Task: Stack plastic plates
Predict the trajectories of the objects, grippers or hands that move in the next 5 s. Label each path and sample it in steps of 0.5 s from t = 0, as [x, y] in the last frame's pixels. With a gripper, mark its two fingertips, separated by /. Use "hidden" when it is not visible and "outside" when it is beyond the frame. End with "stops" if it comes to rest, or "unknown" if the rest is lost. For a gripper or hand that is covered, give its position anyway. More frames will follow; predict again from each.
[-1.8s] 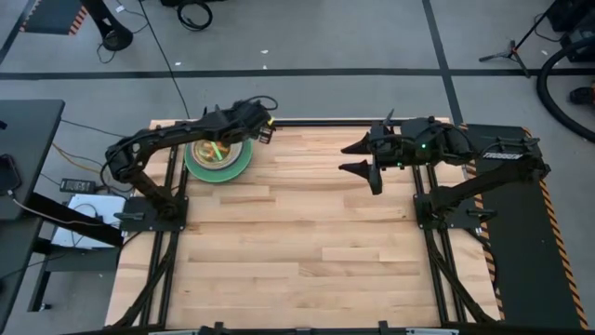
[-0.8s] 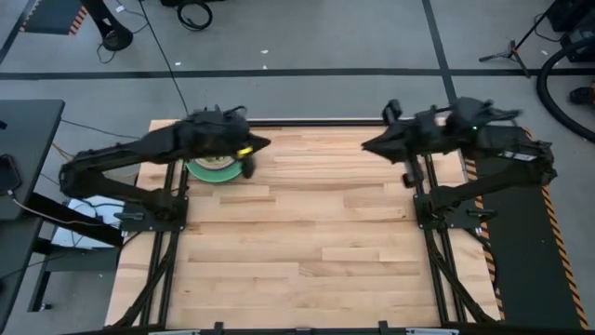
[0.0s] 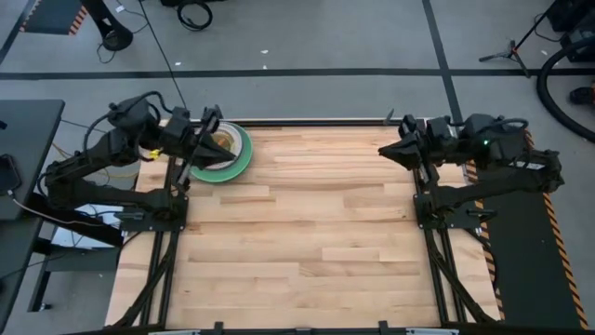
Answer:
robot's left gripper: [235, 157]/[234, 158] [209, 147]/[208, 149] [202, 138]/[202, 140] [197, 142]/[196, 144] [187, 145]/[186, 147] [211, 160]/[211, 162] [209, 155]/[209, 156] [185, 142]/[185, 143] [184, 142]/[184, 144] [198, 148]/[198, 150] [205, 162]/[205, 164]
robot's right gripper: [378, 151]/[378, 151] [378, 150]/[378, 149] [377, 154]/[377, 152] [378, 152]/[378, 150] [379, 154]/[379, 152] [381, 152]/[381, 150] [374, 167]/[373, 166] [381, 184]/[380, 183] [377, 163]/[376, 162] [368, 167]/[368, 166] [380, 155]/[380, 154]

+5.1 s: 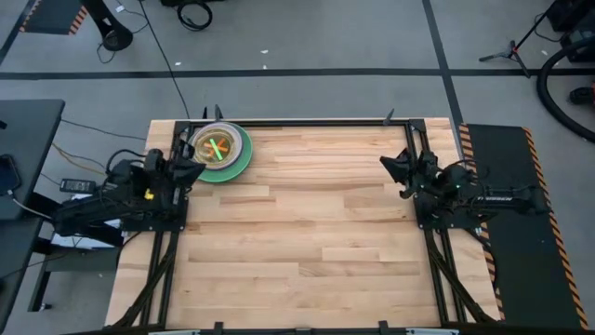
robot's left gripper: [205, 165]/[204, 167] [209, 174]/[209, 176] [225, 170]/[225, 171] [231, 180]/[231, 181] [234, 194]/[234, 196] [233, 193]/[233, 195] [233, 193]/[233, 194] [233, 193]/[233, 194] [233, 193]/[233, 194] [233, 195]/[233, 197] [232, 205]/[231, 207]
robot's right gripper: [380, 157]/[380, 157] [376, 170]/[376, 169] [368, 186]/[368, 185] stops

